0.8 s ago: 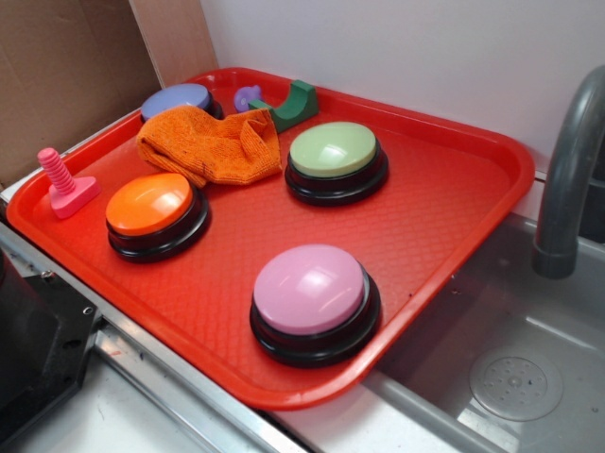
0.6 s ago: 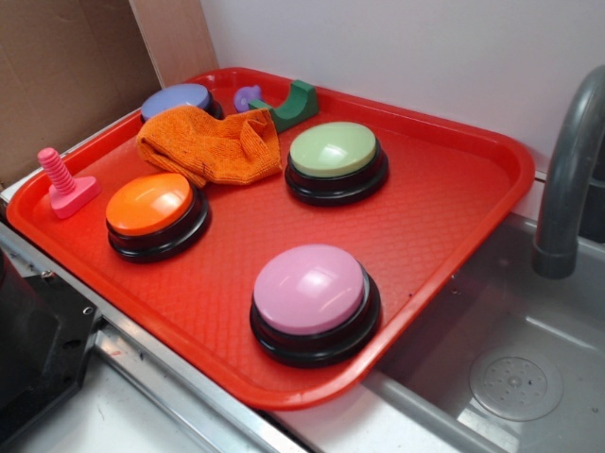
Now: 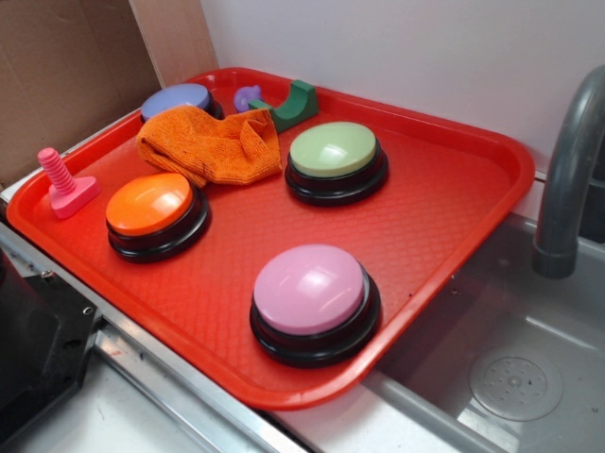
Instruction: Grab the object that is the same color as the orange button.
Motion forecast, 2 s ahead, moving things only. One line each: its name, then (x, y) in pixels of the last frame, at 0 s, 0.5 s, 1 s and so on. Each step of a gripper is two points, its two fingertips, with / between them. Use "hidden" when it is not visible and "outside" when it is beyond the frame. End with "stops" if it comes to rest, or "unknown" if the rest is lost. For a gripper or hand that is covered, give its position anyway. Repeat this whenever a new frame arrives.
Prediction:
robot's right gripper: outside/(37, 7) (44, 45)/(108, 29) (130, 111)/(195, 92) (162, 173)/(223, 161) (187, 170)/(227, 165)

